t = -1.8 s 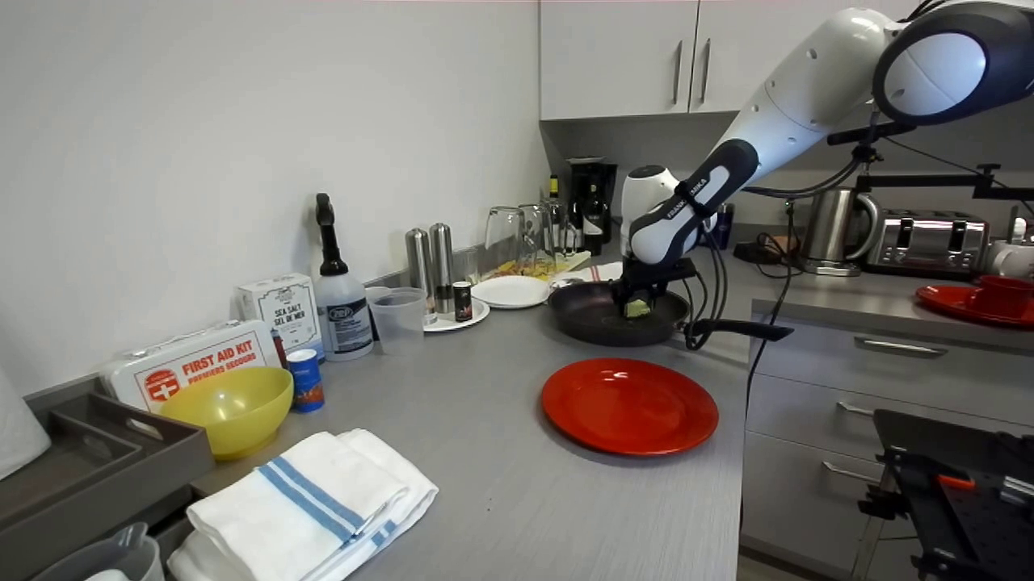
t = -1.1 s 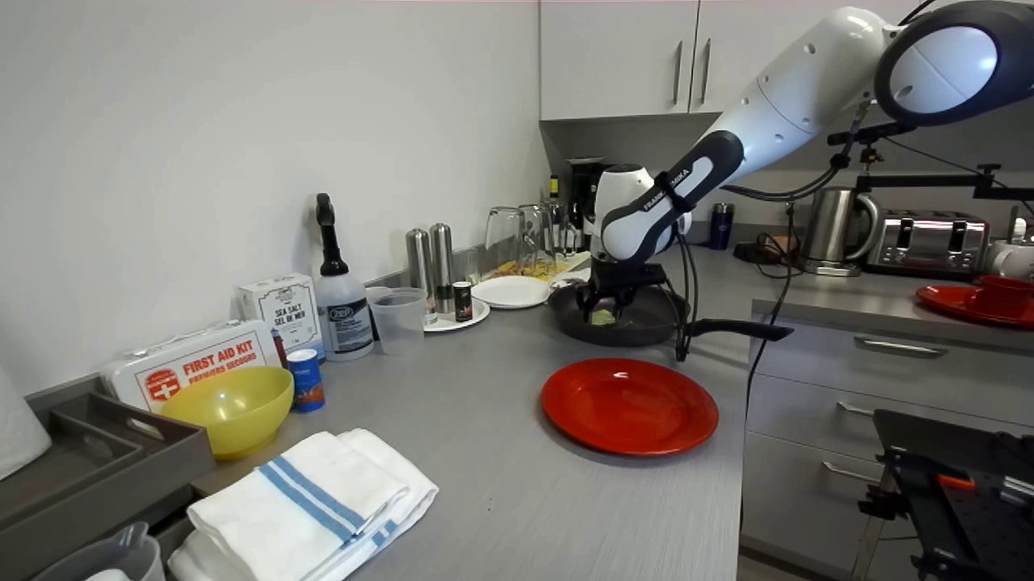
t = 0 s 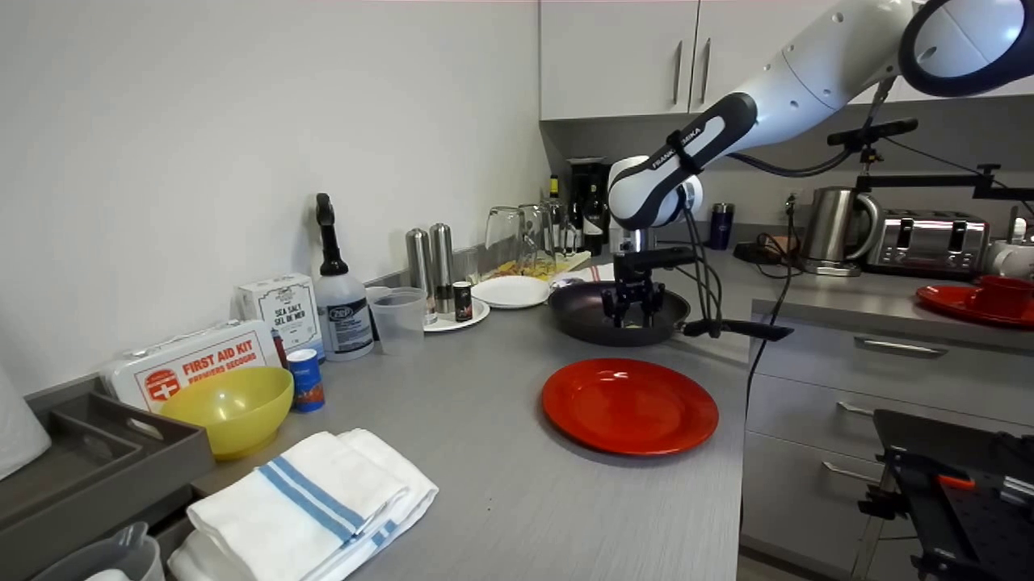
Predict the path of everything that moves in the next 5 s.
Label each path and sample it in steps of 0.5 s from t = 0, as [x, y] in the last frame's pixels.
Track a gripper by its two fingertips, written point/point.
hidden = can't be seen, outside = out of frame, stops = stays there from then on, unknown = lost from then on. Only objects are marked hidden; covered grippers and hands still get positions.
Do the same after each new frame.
yellow-green sponge: [632, 321] [622, 313] [616, 306] [610, 308] [603, 316] [618, 318] [636, 312] [632, 316] [611, 324] [599, 321] [598, 314]
gripper: [648, 333]/[624, 338] [633, 320]/[610, 325] [626, 307]/[603, 310] [625, 309]/[601, 311] [610, 324]/[586, 324] [628, 323]/[605, 328] [650, 307]/[629, 318] [646, 315]/[623, 324] [624, 334]/[600, 338] [611, 329]/[587, 331] [593, 314]/[570, 316]

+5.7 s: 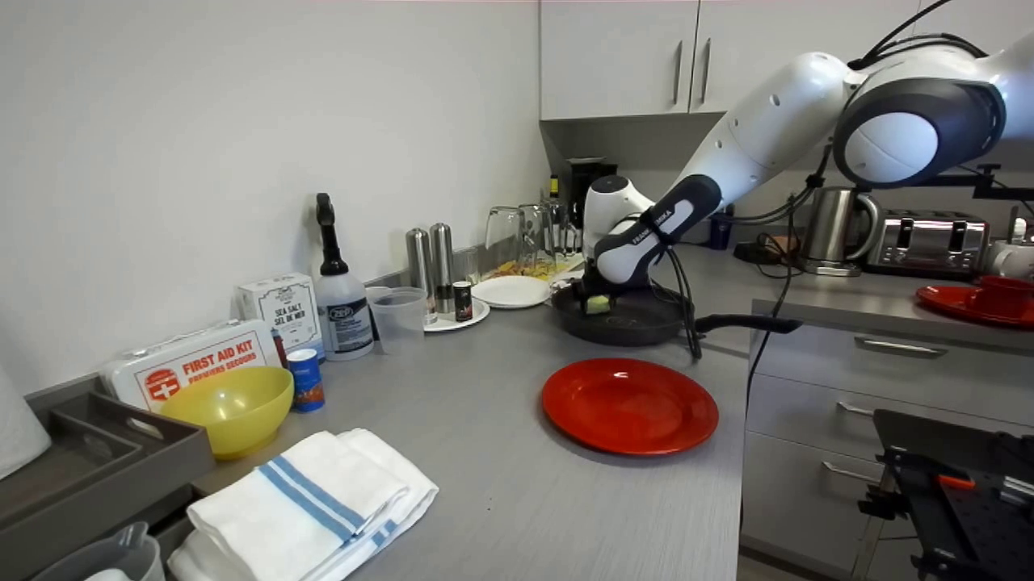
yellow-green sponge: [598, 303] [607, 309] [619, 316] [634, 316] [645, 309] [647, 307] [641, 313] [635, 318] [620, 312] stops
gripper: [609, 307]/[586, 310] [613, 314]/[590, 314] [617, 325]/[594, 322] [648, 320]/[625, 324] [654, 305]/[633, 314] [659, 308]/[638, 317] [649, 326]/[627, 332] [647, 331]/[624, 335] [631, 315]/[608, 318] [618, 311]/[595, 312] [623, 318]/[600, 321]

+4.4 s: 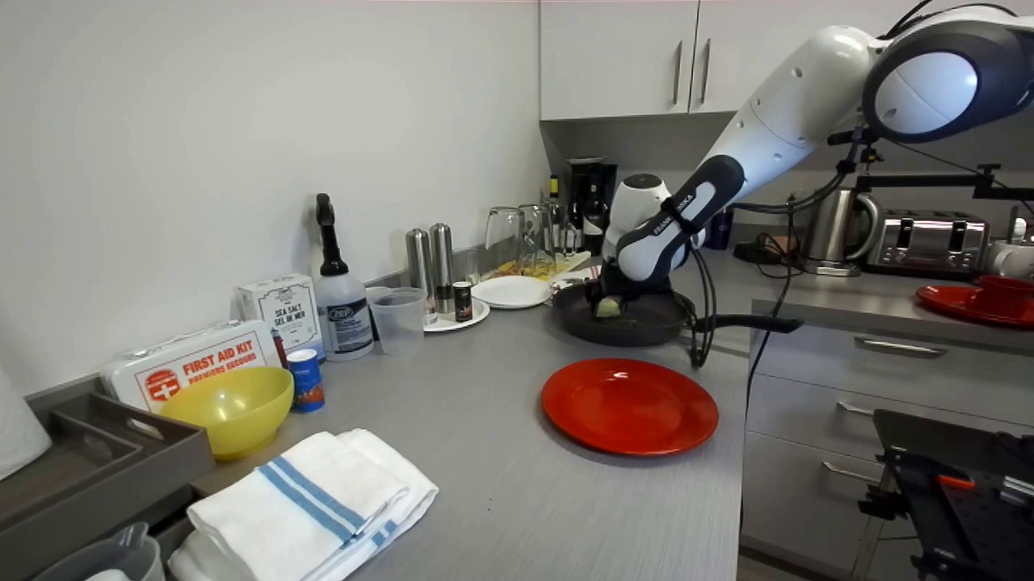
yellow-green sponge: [607, 307] [610, 313] [625, 320] [634, 318] [604, 276] [629, 264] [662, 291] [685, 308] [696, 318] [705, 333] [696, 343]
gripper: [619, 312]/[595, 312] [622, 316]/[598, 319] [638, 325]/[615, 329] [646, 323]/[623, 330] [608, 271]/[587, 277] [637, 261]/[619, 268] [674, 294]/[657, 301] [694, 309]/[676, 317] [703, 315]/[686, 324] [716, 332]/[702, 342] [704, 342]/[692, 354]

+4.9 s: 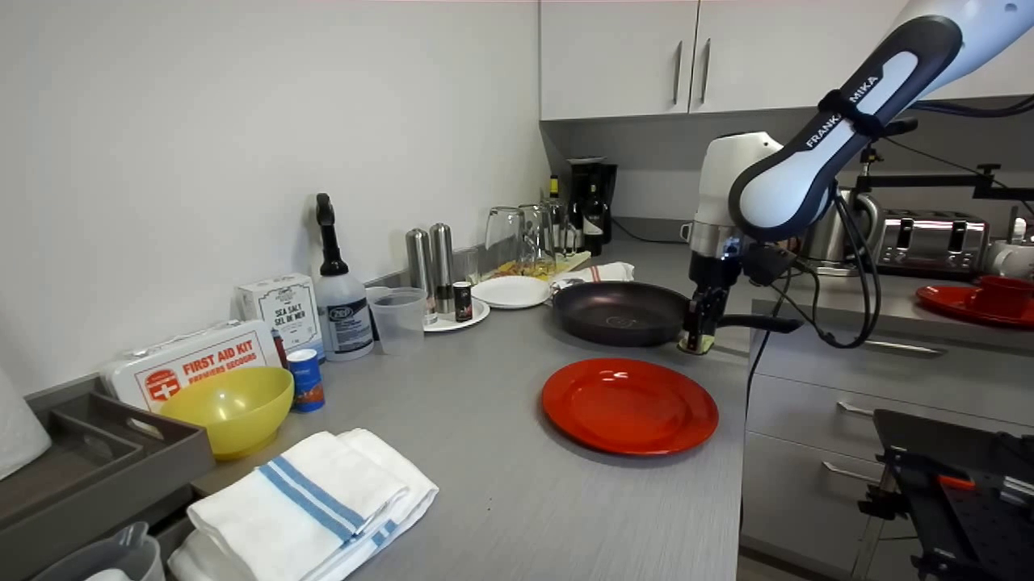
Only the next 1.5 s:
yellow-green sponge: [696, 341] [693, 362] stops
gripper: [705, 340]/[692, 351] [703, 359]/[691, 372] [699, 353]/[681, 371] [692, 329]/[674, 347]

